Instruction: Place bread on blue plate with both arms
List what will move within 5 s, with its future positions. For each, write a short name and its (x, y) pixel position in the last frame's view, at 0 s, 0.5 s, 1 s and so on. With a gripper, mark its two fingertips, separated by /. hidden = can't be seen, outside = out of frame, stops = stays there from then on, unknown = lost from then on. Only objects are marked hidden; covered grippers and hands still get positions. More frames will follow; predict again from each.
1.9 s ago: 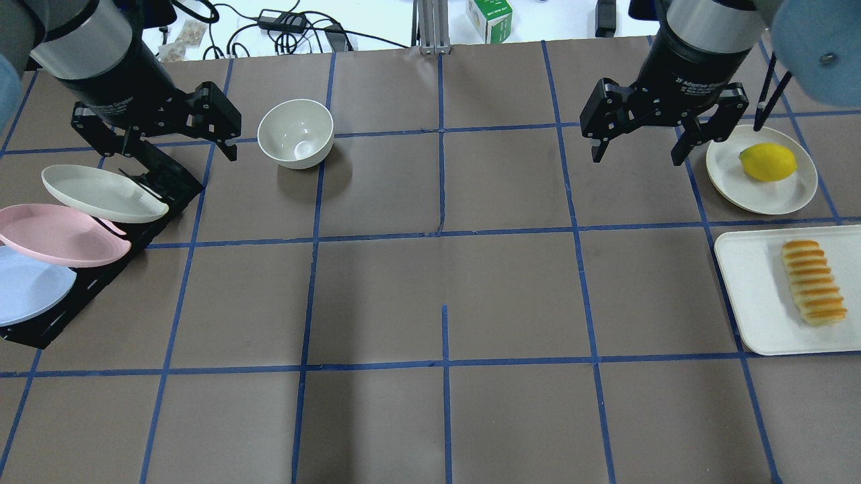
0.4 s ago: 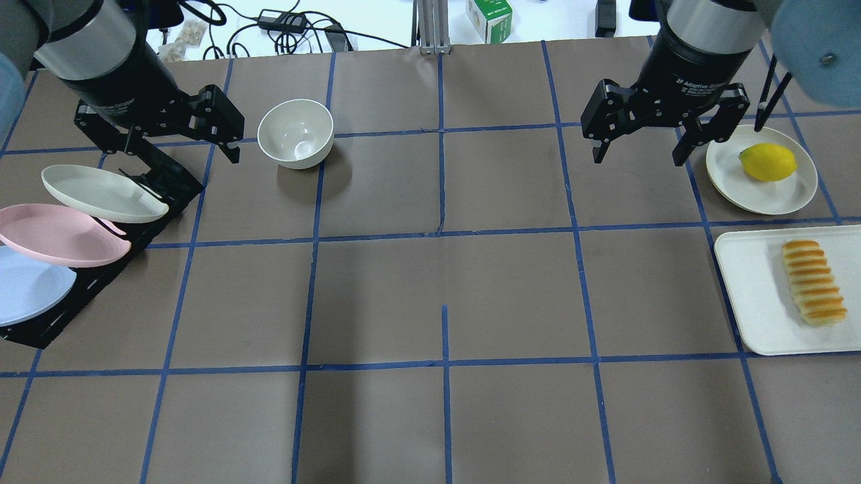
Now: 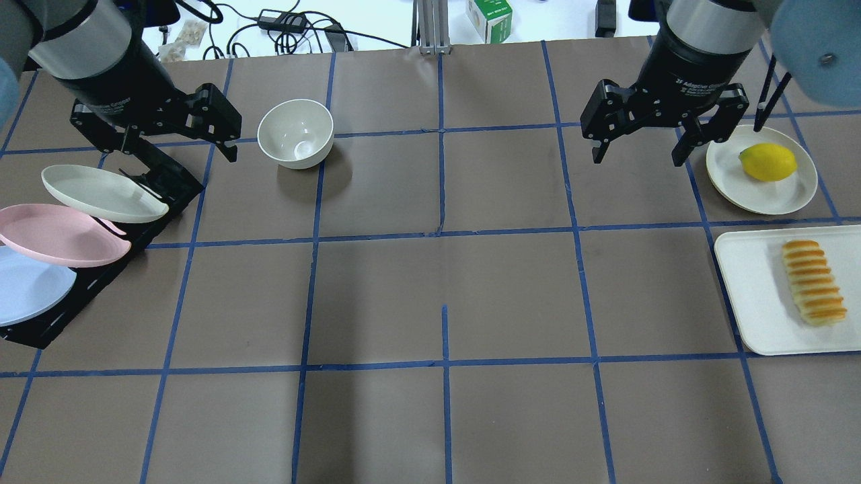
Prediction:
robot's left gripper: (159, 162)/(231, 155) (138, 148)/(211, 142) (26, 155)/(99, 137) outside outside outside outside outside outside outside outside
robot's right gripper: (597, 158)/(671, 162) (597, 158)/(670, 161) (612, 154)/(685, 158) (704, 154)/(776, 163) (767, 185)/(838, 193) (781, 215)/(848, 225) (789, 237)/(850, 243) (795, 258)/(853, 263) (793, 270)/(849, 275) (786, 281)/(840, 286) (795, 283)/(827, 286)

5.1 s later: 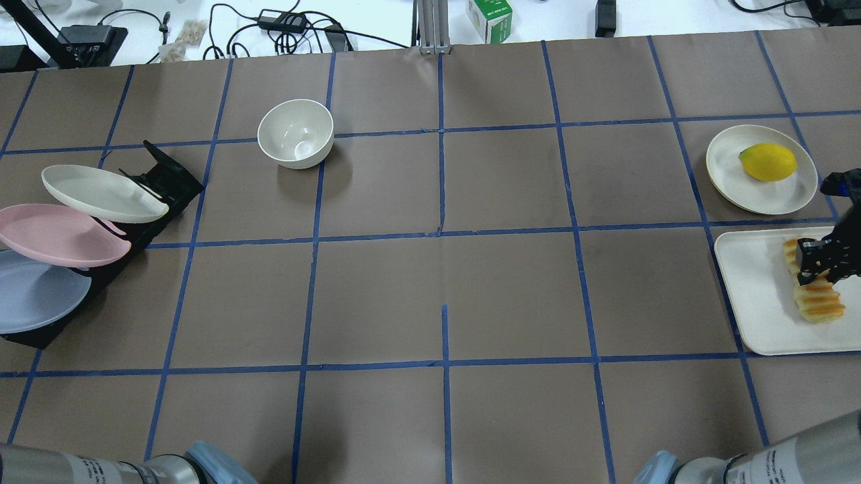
ridged bread loaf: (814, 280) (827, 243) (822, 210) (808, 199) (805, 198) (803, 196) (788, 192) (772, 190) (756, 189) (738, 187) (691, 184)
blue plate: (26, 292) (26, 292) (26, 292) (27, 292) (17, 289) (2, 282) (25, 269) (115, 239) (242, 204) (349, 183) (417, 199)
robot's left gripper: outside outside outside outside outside outside outside (43, 265)/(43, 265) (209, 196)/(209, 196) (317, 207)/(317, 207) (373, 230)/(373, 230)
robot's right gripper: (800, 282)/(824, 284) (821, 248)/(831, 249) (817, 214)/(824, 215) (802, 203)/(809, 204) (801, 203)/(808, 204) (797, 201)/(804, 202) (782, 196)/(789, 197) (768, 194)/(776, 195) (755, 195)/(763, 196) (730, 192)/(737, 193) (688, 187)/(696, 188)

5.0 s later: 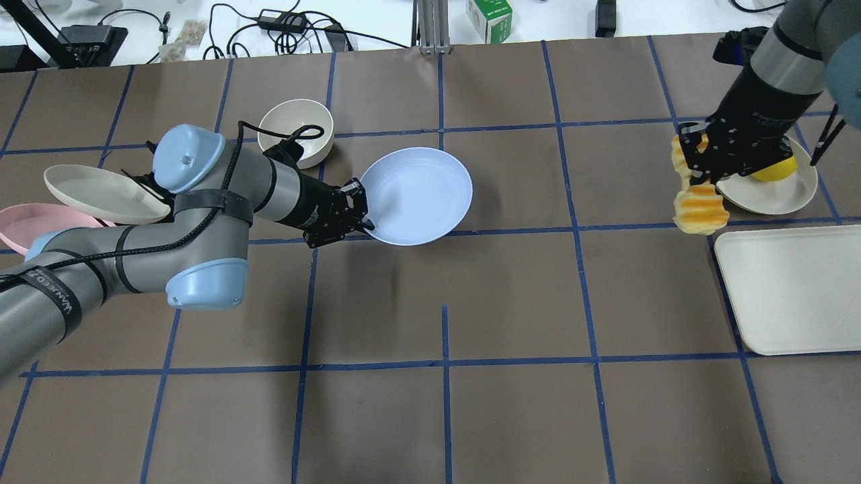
ridged bread loaf: (697, 184) (632, 182) (587, 185) (536, 191) (482, 197) (449, 225) (444, 235) (430, 248) (433, 253) stops
blue plate: (416, 196) (430, 224) (440, 250) stops
robot's left gripper: (369, 227)/(369, 227) (388, 255)/(388, 255) (394, 274)/(394, 274) (354, 252)/(378, 235) (241, 186)/(294, 166) (172, 157)/(240, 142) (182, 158)/(254, 146) (188, 159)/(259, 147) (188, 160)/(259, 149) (180, 155)/(251, 146) (174, 147)/(245, 138)
robot's right gripper: (694, 188)/(701, 189) (627, 181)/(634, 182) (585, 185)/(592, 185) (536, 185)/(542, 186) (478, 192)/(484, 193) (444, 224)/(450, 224) (438, 239)/(444, 240) (427, 252)/(432, 253) (432, 260)/(438, 260) (423, 253)/(449, 256) (430, 215)/(482, 224)

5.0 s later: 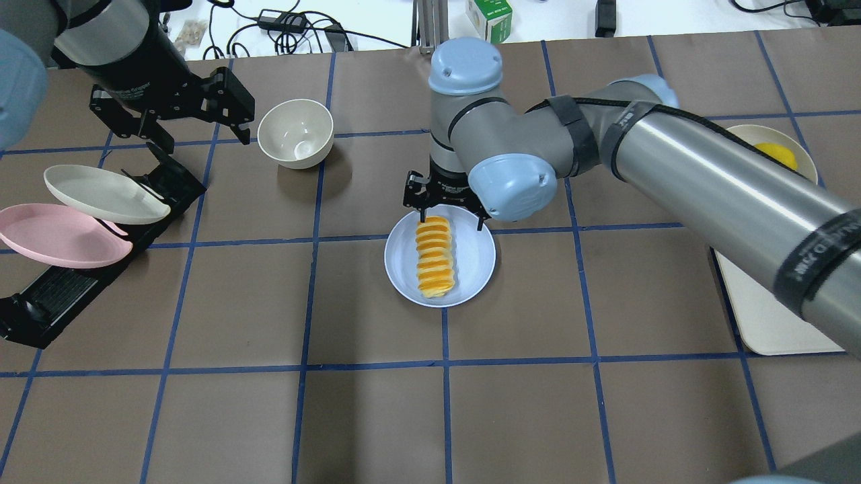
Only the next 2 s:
robot's right gripper: (426, 219)/(477, 227) (493, 165)/(551, 173) (566, 149)/(635, 158) (595, 145)/(668, 154) (606, 146)/(680, 156)

